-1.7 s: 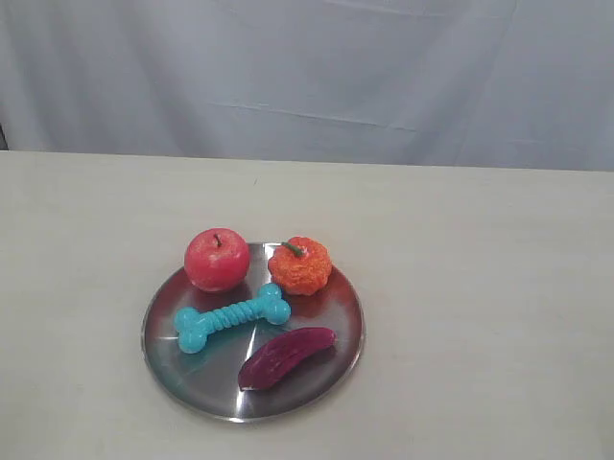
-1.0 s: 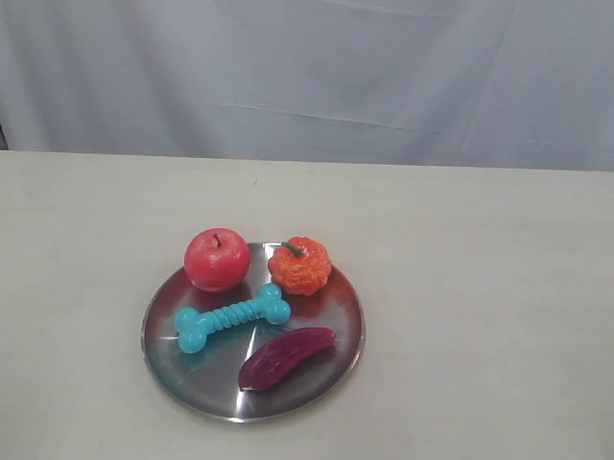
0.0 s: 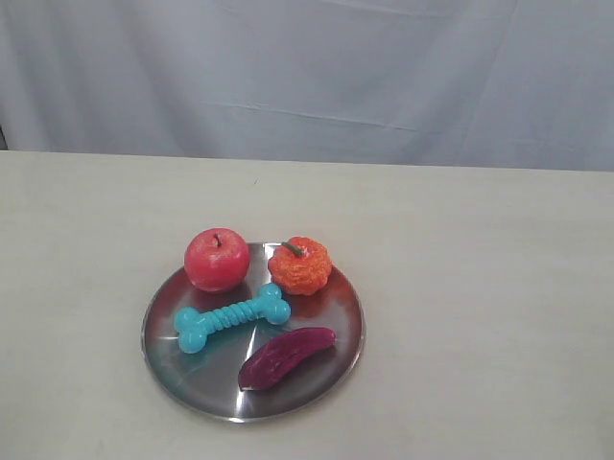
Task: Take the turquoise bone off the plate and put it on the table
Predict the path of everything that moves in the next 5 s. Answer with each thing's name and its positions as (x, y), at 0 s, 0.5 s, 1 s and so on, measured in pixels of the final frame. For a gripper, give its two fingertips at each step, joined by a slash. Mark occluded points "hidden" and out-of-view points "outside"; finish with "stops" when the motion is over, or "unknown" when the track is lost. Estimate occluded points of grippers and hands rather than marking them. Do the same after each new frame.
robot's right gripper: outside outside outside outside outside outside (392, 209)/(393, 209) (330, 191)/(331, 191) (271, 240)/(300, 220) (195, 349)/(267, 260) (177, 350)/(237, 267)

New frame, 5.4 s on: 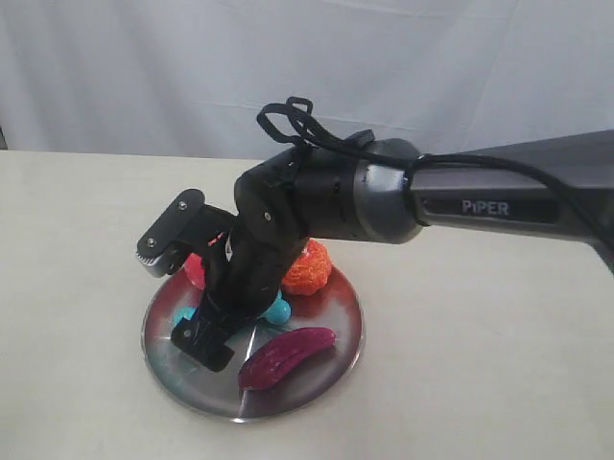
turquoise toy bone: (231, 316) (231, 316) (229, 317) (226, 318) (276, 294) (345, 261) (413, 228) (428, 263) (424, 304) (421, 323) (419, 330)
robot's right gripper: (197, 356)/(249, 280) (219, 343)/(265, 272) (206, 344)/(252, 277) (220, 332)/(239, 304) (210, 299)/(231, 272) (262, 179)/(286, 152) (427, 194)/(451, 187) (411, 269)/(434, 264) (412, 298)/(435, 293) (404, 318)/(427, 312) (390, 319)/(434, 306)

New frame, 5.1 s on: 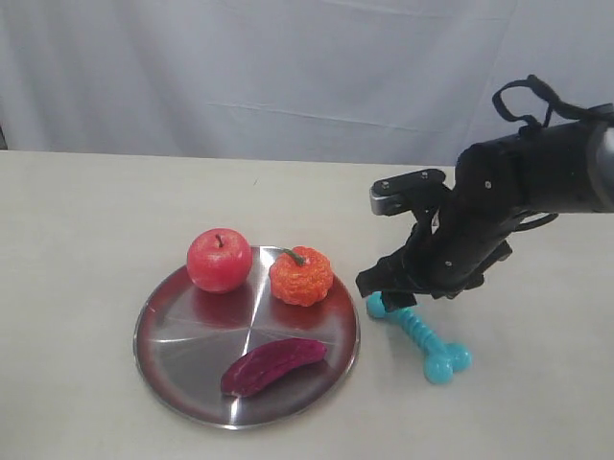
robot's right gripper: (388, 303)/(434, 290) (429, 166)/(433, 165) (479, 144)/(479, 144) (540, 246)/(540, 246) (556, 258)/(556, 258) outside outside outside outside outside outside

